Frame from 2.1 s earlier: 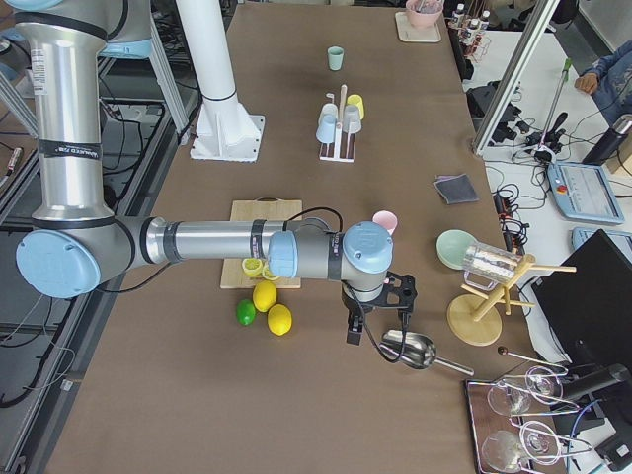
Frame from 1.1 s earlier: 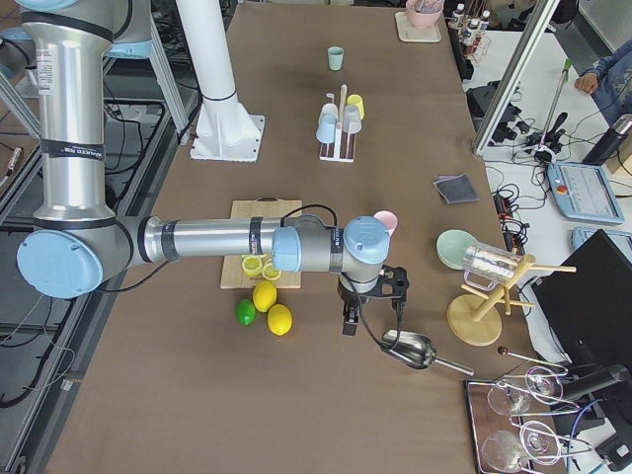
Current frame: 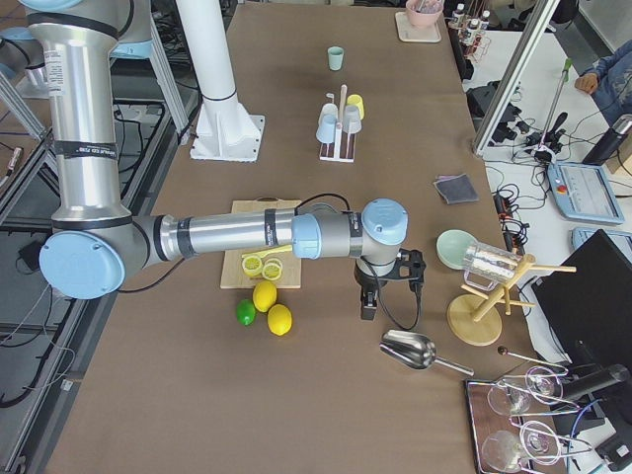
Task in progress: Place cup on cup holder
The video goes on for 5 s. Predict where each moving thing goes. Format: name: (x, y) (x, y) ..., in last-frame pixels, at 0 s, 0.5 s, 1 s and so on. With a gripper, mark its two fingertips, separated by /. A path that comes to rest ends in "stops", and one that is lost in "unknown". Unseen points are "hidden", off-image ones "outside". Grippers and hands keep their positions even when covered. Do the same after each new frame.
robot's left gripper: outside/(349, 2) outside/(349, 2) outside/(349, 2) outside/(349, 2) outside/(349, 2) outside/(350, 2) outside/(362, 6) (370, 8)/(369, 18) (371, 34)/(367, 44) (365, 47)/(361, 57) (357, 52)/(354, 62)
robot's right gripper: (367, 280)/(366, 313) (381, 253)/(385, 283) (391, 220)/(398, 245) (406, 202)/(418, 224) (412, 195)/(430, 212) (404, 195)/(426, 209) (397, 199)/(421, 210) (391, 205)/(415, 214) (383, 210)/(407, 218) (376, 217)/(400, 225) (372, 224)/(396, 232)

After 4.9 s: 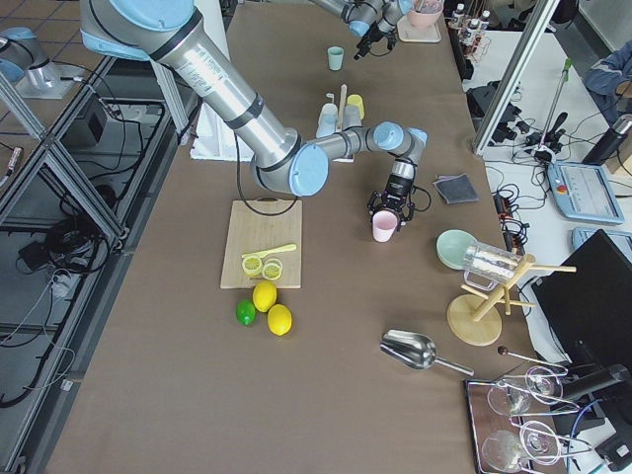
pink cup: (384, 226) (384, 226) (383, 228) (382, 229) (383, 230) (383, 231) (384, 230) (387, 225) (388, 214) (388, 203) (386, 195)
robot's left gripper: (357, 51)/(355, 61) (350, 58)/(348, 67) (346, 56)/(343, 66) (343, 57)/(341, 66) (342, 58)/(340, 67) (340, 59)/(339, 68) (338, 59)/(337, 69) stops
robot's right gripper: (372, 223)/(396, 231) (369, 228)/(394, 237) (368, 233)/(392, 241) (368, 234)/(392, 243) (369, 235)/(394, 244) (369, 237)/(394, 245) (369, 238)/(392, 246) (374, 232)/(394, 239) (381, 224)/(402, 231) (377, 206)/(396, 217) (373, 184)/(391, 197)

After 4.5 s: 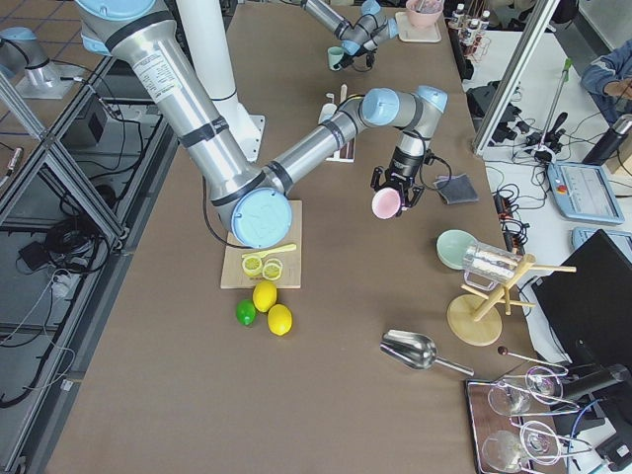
pink cup: (388, 202) (385, 195) (383, 187) (393, 185) hidden hidden hidden hidden hidden hidden (364, 99)
mint green cup: (336, 58) (336, 58) (336, 58) (334, 58) (338, 51) (344, 42) (358, 37) (372, 31) (386, 25) (390, 22) (393, 20)
robot's left gripper: (335, 60)/(334, 70) (334, 60)/(333, 70) (333, 61)/(333, 70) (331, 62)/(331, 70) (330, 59)/(330, 66) (341, 47)/(340, 54) (356, 32)/(351, 40) (372, 30)/(364, 38) (389, 30)/(379, 39) (400, 28)/(393, 39) (405, 22)/(400, 31)
robot's right gripper: (376, 205)/(396, 216) (373, 183)/(391, 197) (374, 178)/(391, 192) (384, 179)/(404, 188) (390, 156)/(412, 160) (387, 127)/(409, 131) (385, 98)/(406, 105) (380, 78)/(398, 87) (372, 74)/(388, 85) (362, 82)/(378, 93) (360, 91)/(375, 101)

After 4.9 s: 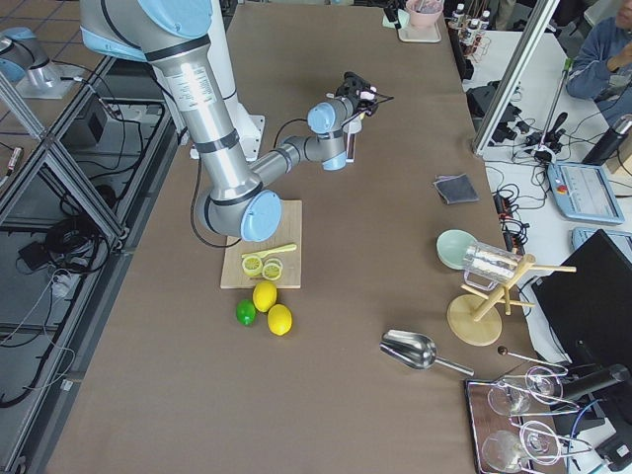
pink cup: (364, 99) (363, 100) (362, 102) (361, 103) (361, 103) (361, 104) (359, 105) (356, 108) (355, 115) (353, 123) (352, 129)
mint green cup: (394, 19) (386, 26) (379, 34) (365, 44) (347, 56) (330, 68) (329, 73) (328, 78) (331, 80) (333, 82) (335, 83)
robot's left gripper: (404, 22)/(399, 32) (406, 19)/(400, 26) (397, 30)/(388, 36) (378, 45)/(368, 52) (359, 58)/(348, 65) (342, 66)/(331, 73) (338, 71)/(327, 78) (341, 76)/(330, 84) (342, 77)/(332, 86) (344, 79)/(334, 88) (347, 80)/(337, 89)
robot's right gripper: (360, 90)/(375, 100) (356, 96)/(371, 105) (356, 99)/(371, 107) (357, 101)/(372, 109) (358, 101)/(373, 109) (358, 100)/(373, 109) (353, 99)/(368, 108) stops

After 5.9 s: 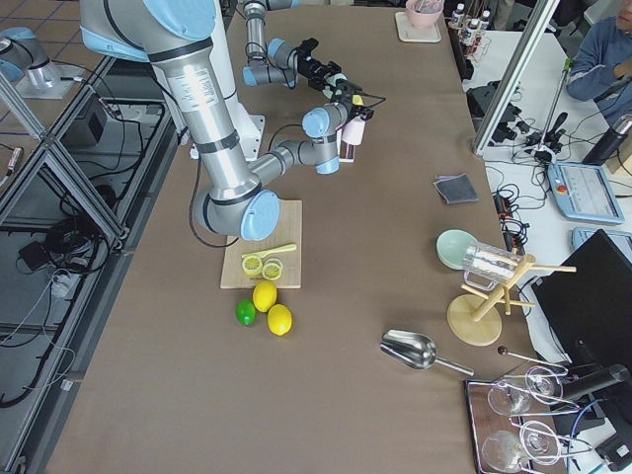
mint green cup: (336, 87) (333, 93) (330, 98) stops
robot's left gripper: (347, 83)/(337, 92) (347, 84)/(337, 93) (347, 81)/(333, 93) (357, 66)/(344, 78) (371, 51)/(356, 65) (376, 57)/(362, 71) (407, 44)/(395, 57) (400, 47)/(391, 59) (388, 33)/(384, 45) (373, 10)/(372, 20) outside/(353, 5)
robot's right gripper: (353, 98)/(372, 107) (358, 93)/(377, 101) (364, 100)/(383, 110) (356, 109)/(375, 124) (354, 127)/(370, 146) (385, 163)/(399, 185) (395, 202)/(398, 229) (366, 265)/(362, 296) (342, 311)/(340, 345) (341, 338)/(341, 374) (343, 334)/(343, 371)

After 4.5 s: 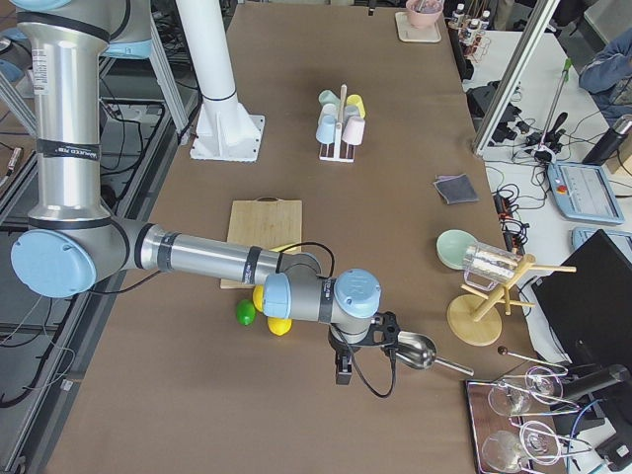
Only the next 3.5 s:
robot's left gripper: (372, 9)/(371, 19) outside/(353, 5) stops
robot's right gripper: (341, 338)/(341, 374) (344, 334)/(344, 371) stops

